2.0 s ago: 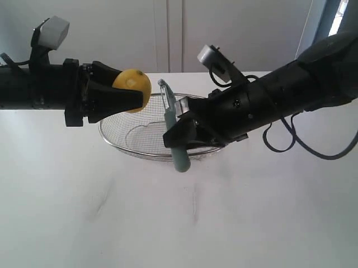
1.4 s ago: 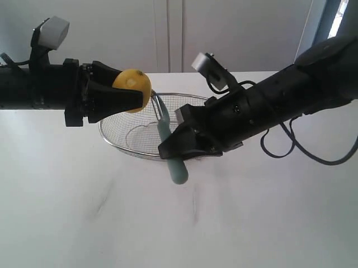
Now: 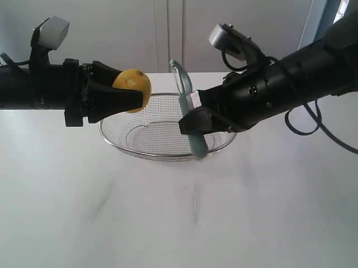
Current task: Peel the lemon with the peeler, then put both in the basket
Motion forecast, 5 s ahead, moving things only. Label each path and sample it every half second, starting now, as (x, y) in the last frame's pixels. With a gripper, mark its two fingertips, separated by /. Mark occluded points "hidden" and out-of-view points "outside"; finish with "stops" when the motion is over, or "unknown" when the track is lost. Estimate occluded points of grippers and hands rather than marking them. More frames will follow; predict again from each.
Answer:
teal peeler: (190, 111) (202, 102) (211, 94) (207, 89) (203, 84) (198, 101) (194, 114) (191, 118) (191, 126) stops
robot's right gripper: (181, 128)/(193, 129) (201, 120)/(213, 119) (209, 111)/(221, 108) (207, 104)/(218, 100) (201, 99)/(211, 95) (198, 117)/(207, 114) (191, 129)/(200, 126) (187, 133)/(197, 130) (188, 139)/(197, 138) (188, 139)/(197, 138) (188, 138)/(200, 136)

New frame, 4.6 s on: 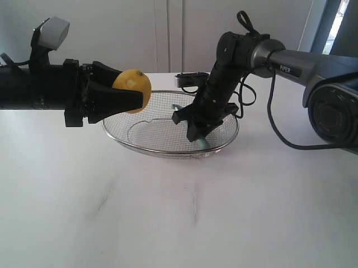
robot's right gripper: (188, 139)/(197, 137) (189, 138)/(201, 135) (188, 119)/(202, 115) (188, 116)/(202, 113) (191, 112)/(191, 112) (200, 107)/(200, 107) (220, 104)/(220, 104) (267, 101)/(267, 101) (296, 126)/(296, 126) (304, 126)/(304, 126) (304, 126)/(304, 126)

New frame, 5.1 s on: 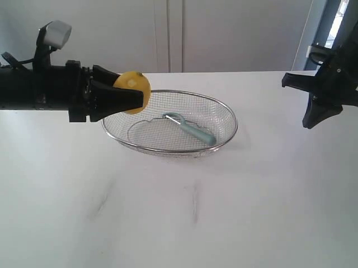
yellow lemon: (131, 93) (120, 90) (108, 84) (101, 72) (126, 88) (134, 104) (138, 110) (142, 114) (144, 117) (152, 121) (147, 120)
robot's left gripper: (141, 89)/(145, 99) (129, 94)/(140, 96) (107, 87)/(123, 90) (100, 71)/(118, 76) (128, 86)/(146, 93) (133, 104)/(151, 112) (139, 112)/(157, 123) (139, 109)/(157, 120) (141, 112)/(158, 123) (138, 111)/(161, 125) (140, 86)/(160, 98)
robot's right gripper: (304, 126)/(304, 126) (304, 126)/(304, 126) (304, 126)/(304, 126) (304, 126)/(304, 126) (304, 126)/(304, 126) (304, 126)/(304, 126) (302, 117)/(302, 117) (301, 112)/(301, 112) stops

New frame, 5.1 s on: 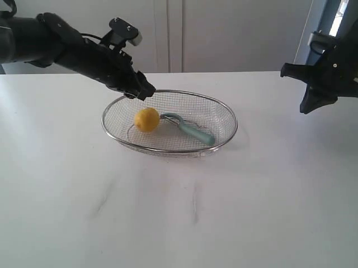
robot's left gripper: (142, 84)/(158, 93) (143, 84)/(145, 85) (112, 97)/(114, 97) (70, 102)/(72, 102) (48, 104)/(50, 104) (21, 100)/(23, 100) (26, 99)/(28, 99) (9, 98)/(11, 98) outside outside outside
robot's right gripper: (301, 111)/(301, 111) (301, 107)/(301, 107) (301, 107)/(301, 107) (301, 107)/(301, 107) (302, 113)/(302, 113) (302, 115)/(302, 115) (303, 118)/(303, 118) (303, 119)/(303, 119) (302, 112)/(302, 112) stops

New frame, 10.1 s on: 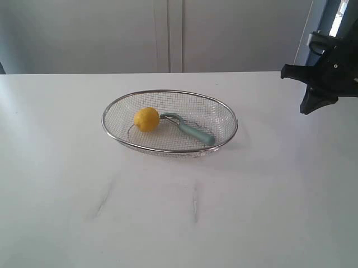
robot's right gripper: (302, 112)/(302, 112) (302, 112)/(302, 112) (302, 111)/(302, 111) (319, 64)/(319, 64) (350, 44)/(350, 44) outside outside outside outside outside outside

